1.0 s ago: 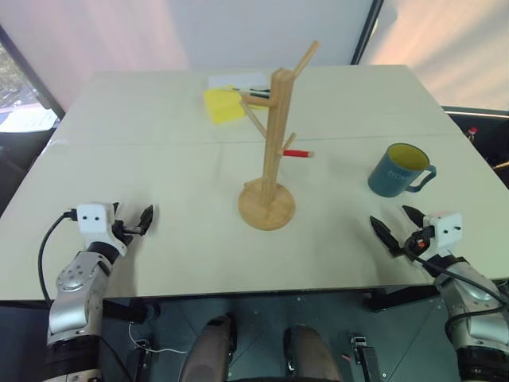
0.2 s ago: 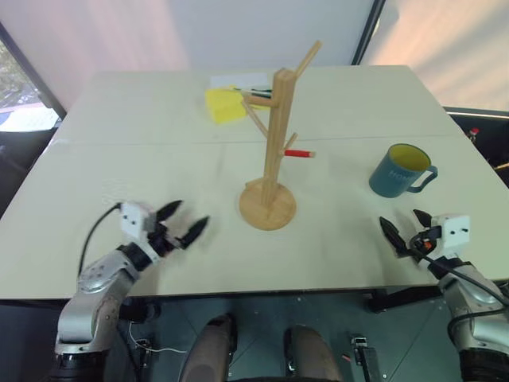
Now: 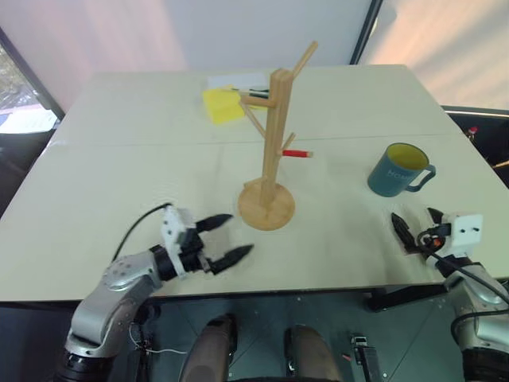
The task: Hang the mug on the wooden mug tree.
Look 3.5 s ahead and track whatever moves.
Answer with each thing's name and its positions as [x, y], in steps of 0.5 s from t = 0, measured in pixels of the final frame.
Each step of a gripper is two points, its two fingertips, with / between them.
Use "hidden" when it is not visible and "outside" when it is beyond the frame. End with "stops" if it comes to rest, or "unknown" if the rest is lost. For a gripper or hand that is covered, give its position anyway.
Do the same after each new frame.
teal mug with yellow-green interior: [400, 169] [400, 169] [400, 169] [382, 175] [365, 180] [335, 187] [308, 186] [283, 187]
left gripper: [234, 216]/[254, 245] [265, 206]/[283, 244] [264, 205]/[282, 244] [249, 199]/[267, 235] [233, 193]/[253, 227] [218, 186]/[239, 218] [214, 183]/[233, 215] [211, 179]/[231, 213]
right gripper: [391, 213]/[428, 208] [413, 183]/[441, 189] [412, 180]/[422, 179] [399, 177]/[406, 175] [387, 173]/[390, 170] [354, 169]/[357, 166] [326, 163]/[328, 159] [301, 164]/[307, 151]

